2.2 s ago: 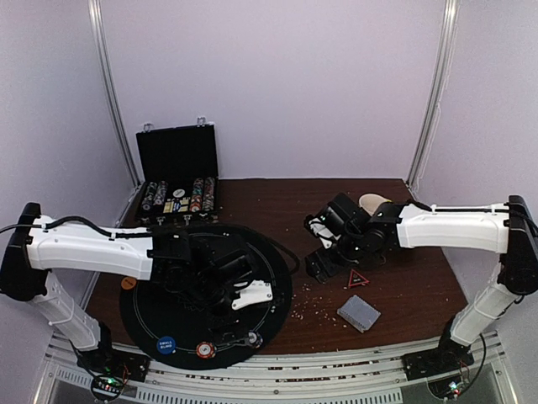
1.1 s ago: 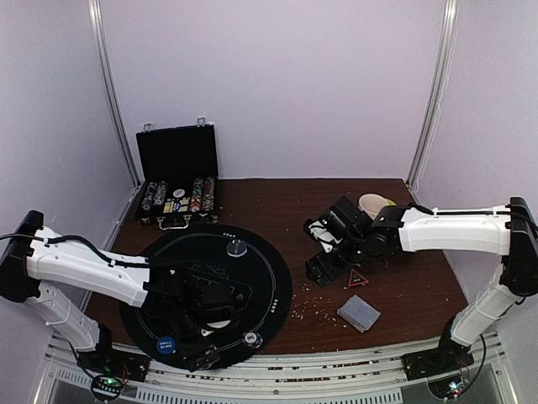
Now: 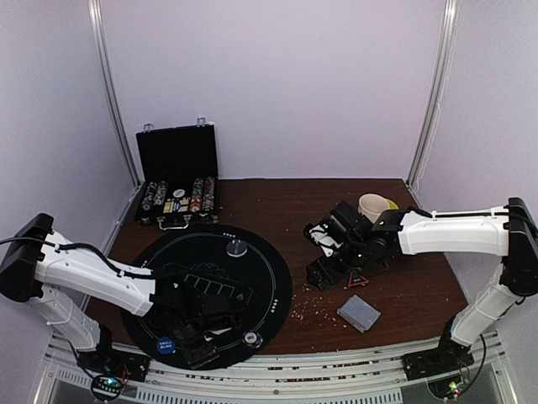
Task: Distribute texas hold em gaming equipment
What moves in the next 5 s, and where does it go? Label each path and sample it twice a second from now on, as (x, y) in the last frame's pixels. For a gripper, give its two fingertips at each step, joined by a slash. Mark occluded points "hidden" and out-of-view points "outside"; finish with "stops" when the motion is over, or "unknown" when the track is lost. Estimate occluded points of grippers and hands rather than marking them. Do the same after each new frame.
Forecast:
left gripper: (192, 367)/(217, 355) (197, 364)/(220, 352) (195, 365)/(218, 353) (191, 363)/(213, 350) (183, 361)/(205, 349) (183, 362)/(204, 349) (192, 364)/(215, 351) (194, 361)/(217, 349) (197, 357)/(219, 345) (191, 356)/(213, 342) (178, 357)/(197, 340)

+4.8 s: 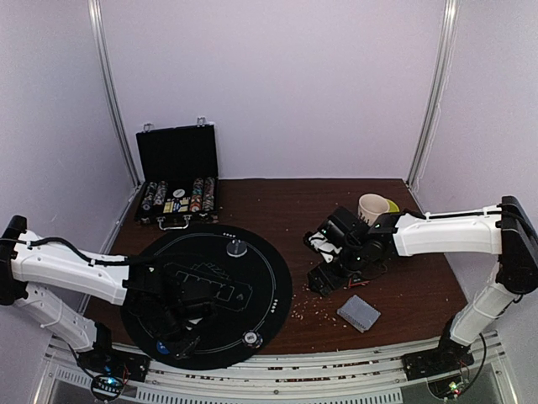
left gripper: (178, 359)/(198, 341) (177, 355)/(196, 338) (177, 352)/(195, 336) (178, 353)/(195, 336) (178, 355)/(197, 338) (211, 354)/(235, 341) (238, 356)/(266, 347) (235, 353)/(262, 347) (235, 351)/(261, 346) (233, 348)/(258, 344) (204, 324)/(224, 316)

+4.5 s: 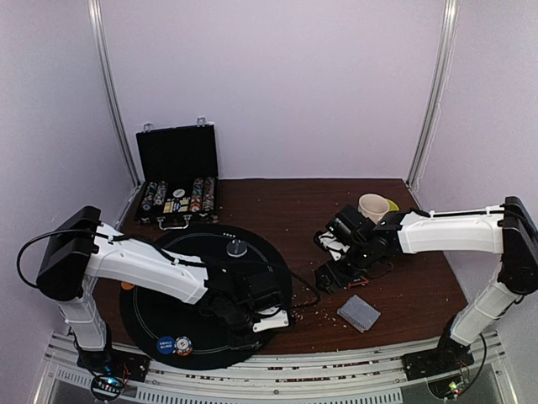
left gripper: (235, 348)/(260, 345) (205, 325)/(225, 317) (176, 301)/(190, 289) (149, 278)/(160, 266) (134, 260)/(143, 251) (130, 261)/(138, 252) (129, 261)/(139, 252) (136, 242)/(146, 235) (212, 306)/(242, 297) (229, 344)/(254, 340) (236, 342)/(255, 337)
right gripper: (318, 286)/(331, 295) (318, 287)/(331, 295) (318, 287)/(331, 295) (317, 287)/(331, 295) (316, 287)/(331, 294) (317, 286)/(332, 294) (318, 287)/(333, 294) (319, 289)/(334, 295) (323, 278)/(337, 285) stops

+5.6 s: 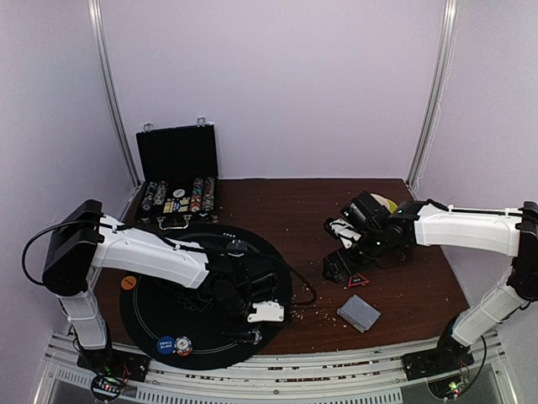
white and dark striped poker chip: (253, 337) (255, 334) (256, 333) (257, 334) (257, 333) (258, 333) hidden hidden hidden (125, 245) hidden
left gripper: (238, 343)/(256, 336) (240, 341)/(258, 335) (240, 340)/(259, 334) (237, 341)/(257, 336) (241, 342)/(260, 337) (244, 341)/(263, 335) (240, 331)/(259, 326) (231, 315)/(251, 310) (168, 267)/(183, 261) (121, 246)/(131, 242) (123, 246)/(133, 242)

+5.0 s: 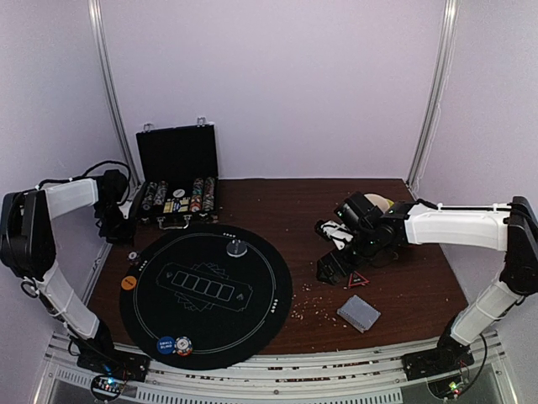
deck of blue-backed playing cards: (359, 313) (359, 313) (359, 313) (359, 313) (359, 313) (359, 313) (358, 314) (356, 316) (355, 316) (351, 314) (323, 299)
left gripper: (123, 246)/(133, 242) (130, 216)/(140, 209) (141, 197)/(144, 178) (151, 206)/(154, 185) (152, 212)/(155, 189) (152, 212)/(155, 189) (152, 212)/(155, 189) (152, 212)/(155, 189) (152, 212)/(155, 189) (153, 212)/(156, 189) (170, 215)/(174, 195)
right gripper: (319, 279)/(334, 284) (321, 271)/(335, 278) (342, 262)/(353, 269) (341, 266)/(352, 274) (343, 302)/(356, 317) (340, 313)/(357, 328) (338, 315)/(353, 330) (336, 314)/(352, 330) (338, 316)/(353, 332) (337, 315)/(352, 332) (314, 303)/(331, 319)

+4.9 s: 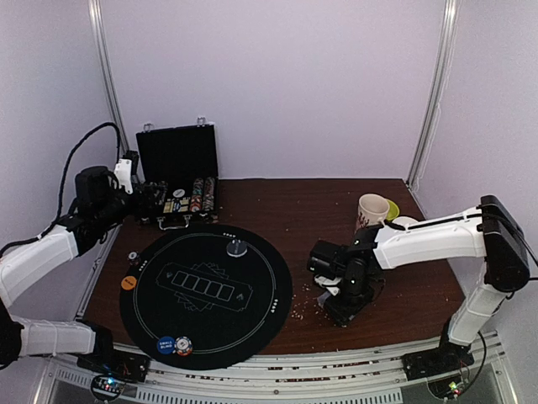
deck of blue-backed playing cards: (336, 306) (279, 273) (263, 258) (257, 252) (254, 250) (255, 252) (255, 251) (262, 234) (257, 214) stops
left gripper: (158, 211)/(162, 189) (210, 226)/(215, 213) (230, 241)/(239, 231) (237, 243)/(244, 234) (240, 247)/(248, 240) (244, 252)/(251, 244) (244, 252)/(251, 245) (247, 235)/(250, 229) (241, 220)/(247, 211) (240, 218)/(245, 209) (239, 218)/(243, 210)
right gripper: (326, 310)/(342, 326) (274, 279)/(292, 295) (257, 265)/(278, 281) (251, 257)/(270, 272) (248, 255)/(265, 270) (250, 257)/(268, 271) (250, 258)/(270, 274) (259, 228)/(273, 255) (249, 211)/(262, 235) (247, 204)/(257, 230) (246, 204)/(256, 230)

